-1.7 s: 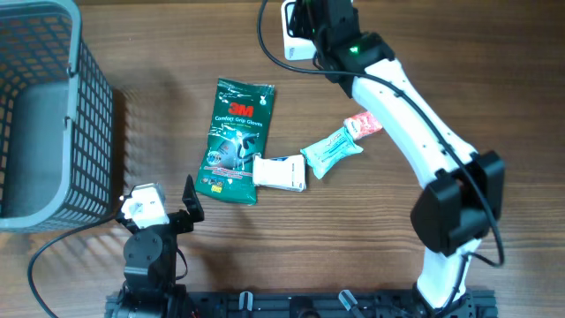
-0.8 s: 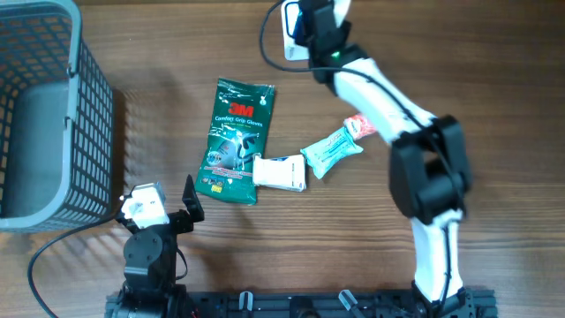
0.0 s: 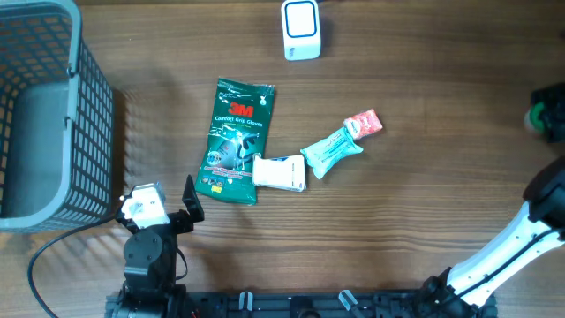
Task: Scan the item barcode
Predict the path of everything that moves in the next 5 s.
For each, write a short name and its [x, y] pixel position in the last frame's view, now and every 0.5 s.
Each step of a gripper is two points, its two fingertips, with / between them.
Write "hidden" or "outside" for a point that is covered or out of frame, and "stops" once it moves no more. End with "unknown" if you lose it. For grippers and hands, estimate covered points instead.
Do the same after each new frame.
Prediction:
small jar with green lid: [539, 118] [543, 123] [547, 129] stops
small red packet: [363, 125] [363, 125] [363, 125] [363, 125] [364, 123] [367, 140] [372, 185] [356, 188] [337, 112] [316, 7] [302, 8]
teal wipes packet: [331, 152] [331, 152] [331, 152] [331, 152] [331, 152] [330, 155] [326, 163] stops
robot's right gripper: [534, 107]/[544, 134] [562, 103]/outside [444, 59]/[476, 91] [369, 116]/[393, 131] [367, 119]/[387, 134] [375, 138]/[376, 139] [386, 190]/[387, 192] [375, 189]/[376, 190] [323, 108]/[324, 108] [329, 10]/[330, 10] [313, 10]/[314, 10]

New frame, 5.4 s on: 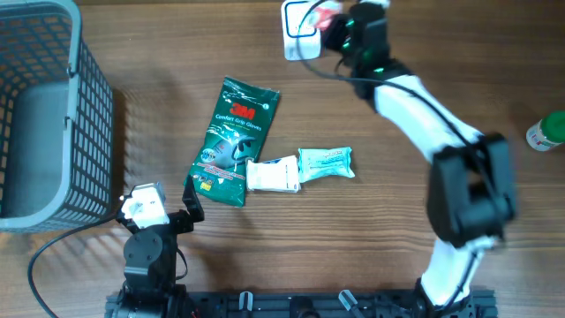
small red packet: [326, 14] hidden [517, 104] stops
teal wipes packet: [326, 163] [326, 163] [326, 163] [326, 163] [326, 163] [323, 165] [319, 167] [313, 166] [306, 162] [320, 189] [328, 206]
robot's right gripper: [341, 17]/[342, 18] [501, 65]/[502, 66] [515, 60]/[551, 88] [376, 76]/[411, 95] [321, 127]/[358, 138] [322, 151]/[356, 163] [329, 169]/[330, 170] [328, 144]/[330, 144] [322, 165]/[323, 167] [326, 184]/[326, 186] [343, 217]/[344, 219]

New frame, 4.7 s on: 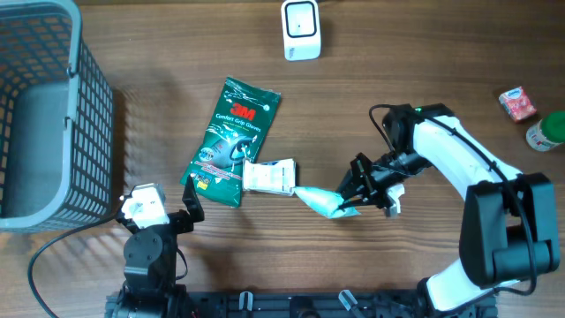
small jar with green lid: [549, 132] [549, 132] [549, 132] [549, 132] [549, 132] [549, 132] [551, 135] [555, 143] stops
teal wipes packet: [327, 202] [328, 208] [325, 188] [316, 88] [358, 78] [400, 69] [449, 73] [508, 97] [532, 107] stops
robot's right gripper: [335, 204]/[335, 206] [343, 215]/[344, 218] [340, 203]/[341, 206] [327, 78]/[328, 80] [316, 29]/[316, 31] [351, 43]/[352, 45] [511, 94]/[511, 97] [550, 59]/[557, 102] [381, 46]/[408, 80] [280, 138]/[317, 150] [272, 165]/[304, 148]

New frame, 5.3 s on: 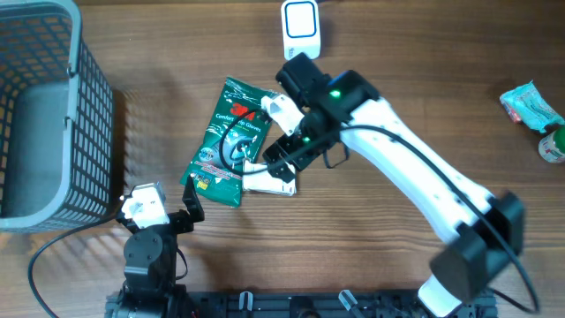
white packet: [269, 177] [269, 177] [269, 177] [269, 178] [271, 182] [275, 191] [267, 187] [284, 133] [319, 21] [322, 7] [329, 14]
robot's right gripper: [272, 173]/[303, 145] [272, 173]/[290, 133] [264, 170]/[277, 129] [257, 195]/[263, 156] [258, 188]/[263, 156] [255, 194]/[259, 182] [242, 186]/[251, 180] [263, 111]/[276, 100] [303, 3]/outside outside outside

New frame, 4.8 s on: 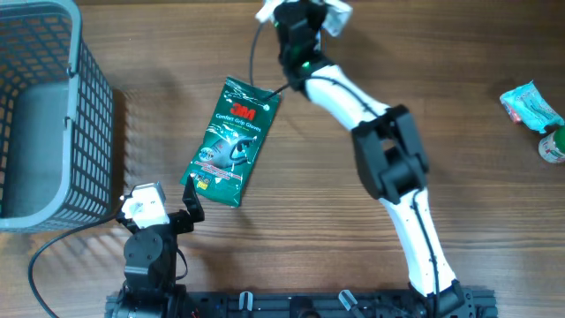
white packet: [329, 14] hidden hidden [563, 103] stops
green 3M gloves pack: [231, 141] [231, 141] [231, 141] [231, 141] [230, 141] [220, 141] [245, 148] [289, 154] [292, 149] [277, 127] [302, 141]
robot's right gripper: [321, 1]/outside [505, 41]/[522, 39] [553, 52]/outside [374, 19]/[400, 45] [233, 132]/[271, 142] [221, 127]/[251, 140] [275, 148]/[276, 148] [315, 138]/[315, 138] [317, 141]/[317, 141] [294, 104]/[295, 104] [290, 126]/[290, 126]

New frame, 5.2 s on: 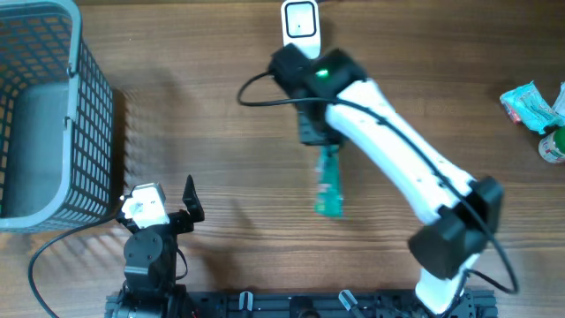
green 3M gloves pack: [327, 159] [301, 148] [301, 148] [301, 148] [297, 147] [303, 134] [312, 119] [330, 93] [341, 61] [327, 15] [321, 22]
robot's right gripper: [332, 135]/[333, 135] [297, 126]/[297, 126] [289, 132]/[330, 129] [302, 151]/[339, 149] [297, 163]/[322, 160] [309, 158]/[310, 158] [318, 138]/[319, 138] [340, 112]/[342, 113] [346, 67]/[347, 67] outside [312, 10]/[313, 10]

